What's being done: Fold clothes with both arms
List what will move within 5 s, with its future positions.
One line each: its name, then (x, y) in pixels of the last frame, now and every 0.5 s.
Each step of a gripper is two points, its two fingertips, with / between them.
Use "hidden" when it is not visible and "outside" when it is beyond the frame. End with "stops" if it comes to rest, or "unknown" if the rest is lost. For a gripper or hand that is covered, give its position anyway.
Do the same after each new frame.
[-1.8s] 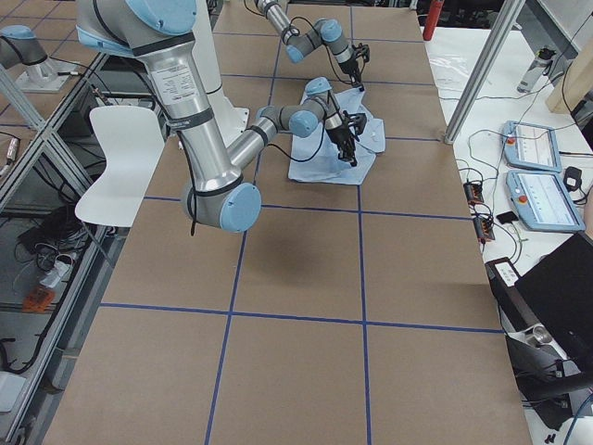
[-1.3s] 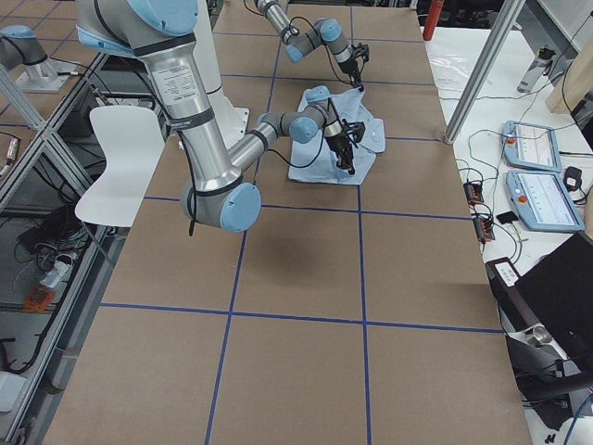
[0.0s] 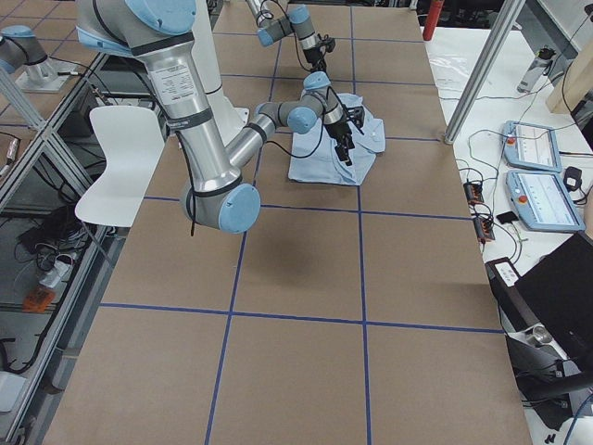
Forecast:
light blue shirt: (335, 140) (335, 140) (335, 140) (335, 139) (335, 130) (335, 122) (355, 109) (364, 107) stops
robot's left gripper: (327, 81)/(323, 89) (315, 88)/(311, 96) (313, 90)/(309, 98) (308, 93)/(304, 101) (305, 97)/(305, 97) (327, 77)/(327, 78) (378, 67)/(378, 67) (404, 71)/(404, 71) (395, 68)/(391, 76) (392, 64)/(386, 75) (391, 65)/(385, 75)
robot's right gripper: (352, 150)/(350, 165) (352, 149)/(350, 165) (352, 150)/(349, 165) (351, 151)/(349, 166) (351, 151)/(349, 166) (349, 150)/(347, 165) (347, 144)/(346, 159) (345, 137)/(344, 154) (356, 125)/(351, 141) (360, 120)/(353, 133) (361, 126)/(355, 136)

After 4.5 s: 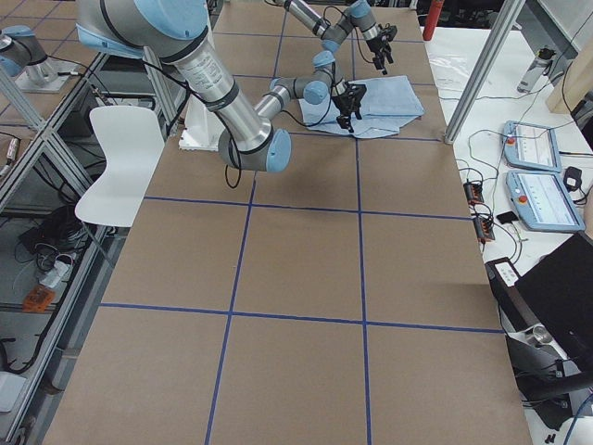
light blue shirt: (365, 108) (365, 108) (363, 110) (360, 114) (357, 117) (353, 125) (349, 133) stops
robot's right gripper: (360, 120)/(352, 133) (361, 126)/(355, 137) (359, 129)/(354, 138) (356, 128)/(356, 129) (347, 137)/(347, 137) (336, 154)/(336, 155) (339, 144)/(336, 155) (341, 125)/(338, 139) (341, 119)/(340, 129) (338, 122)/(338, 130) (336, 128)/(336, 134)

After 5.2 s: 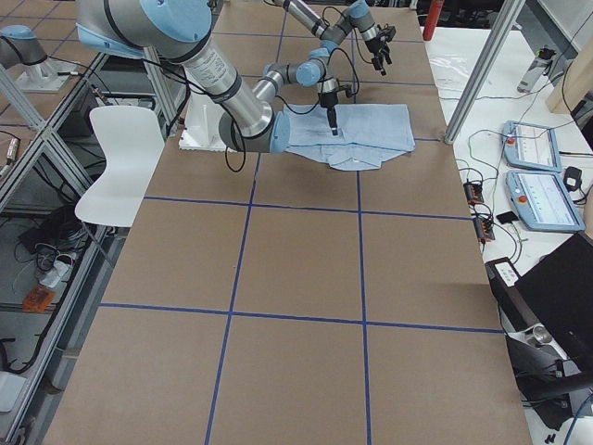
robot's left gripper: (390, 65)/(384, 75) (390, 65)/(384, 76) (390, 65)/(384, 76) (388, 66)/(382, 76) (387, 65)/(382, 76) (387, 65)/(382, 75) (369, 66)/(364, 73) (329, 67)/(325, 73) (301, 88)/(298, 96) (291, 101)/(290, 108) (289, 104)/(288, 110)
robot's right gripper: (335, 129)/(336, 136) (335, 132)/(336, 138) (334, 136)/(335, 140) (338, 158)/(342, 159) (344, 176)/(351, 178) (341, 159)/(346, 168) (333, 159)/(335, 176) (328, 154)/(329, 175) stops

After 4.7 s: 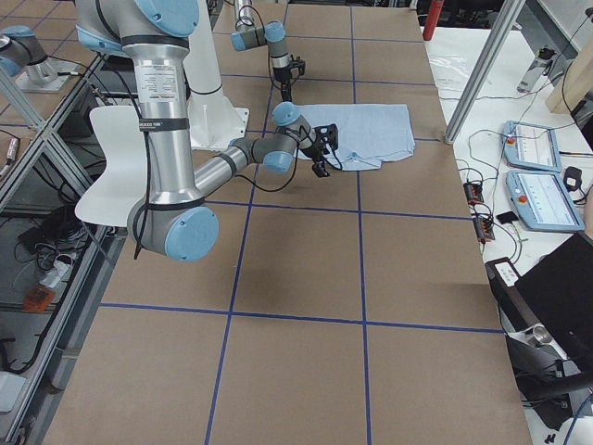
robot's right gripper: (328, 155)/(328, 175) (328, 156)/(328, 176) (327, 156)/(327, 176) (326, 148)/(323, 169) (311, 128)/(301, 145) (298, 121)/(285, 136) (298, 125)/(284, 140) (296, 131)/(282, 145) stops

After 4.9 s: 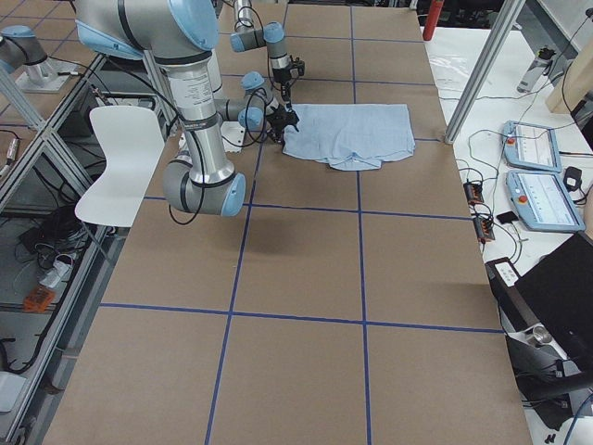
light blue shirt: (348, 134) (350, 134) (351, 134) (349, 134) (339, 132) (327, 129) (322, 127) (330, 130) (335, 133) (337, 135) (338, 136)
robot's left gripper: (290, 108)/(290, 108) (290, 108)/(290, 108) (290, 108)/(290, 108) (289, 108)/(289, 108) (287, 99)/(287, 99) (275, 68)/(275, 68) (292, 66)/(292, 66) (332, 76)/(332, 76) (359, 97)/(359, 97) (366, 107)/(366, 108) (367, 109)/(367, 109)
robot's right gripper: (297, 132)/(284, 144) (295, 136)/(289, 142) (293, 137)/(293, 137) (295, 135)/(295, 135) (291, 118)/(290, 118) (280, 98)/(279, 99) (289, 91)/(289, 91) (327, 99)/(327, 99) (360, 116)/(360, 116) (366, 129)/(366, 129) (366, 130)/(365, 130)

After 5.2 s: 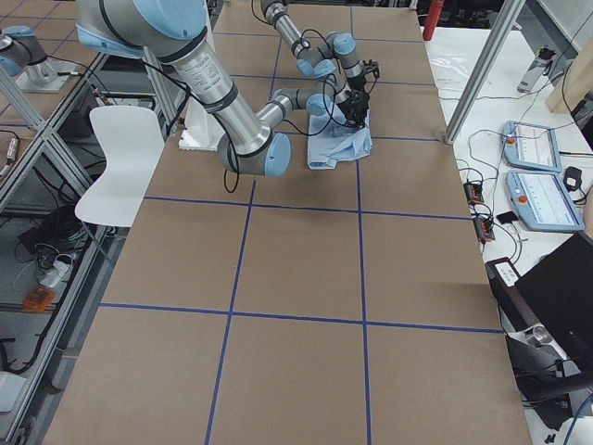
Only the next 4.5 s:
robot's left gripper: (367, 109)/(367, 109) (368, 103)/(368, 110) (368, 98)/(366, 109) (361, 104)/(359, 115) (364, 106)/(361, 117) (370, 105)/(370, 117) (373, 103)/(374, 115) (369, 87)/(368, 99) (359, 40)/(352, 52) outside/(350, 11)
robot's right gripper: (366, 129)/(365, 130) (370, 120)/(363, 132) (373, 117)/(366, 134) (371, 123)/(367, 141) (371, 124)/(367, 142) (371, 126)/(367, 143) (370, 127)/(366, 144) (372, 137)/(369, 154) (365, 171)/(368, 190) (353, 238)/(363, 263)

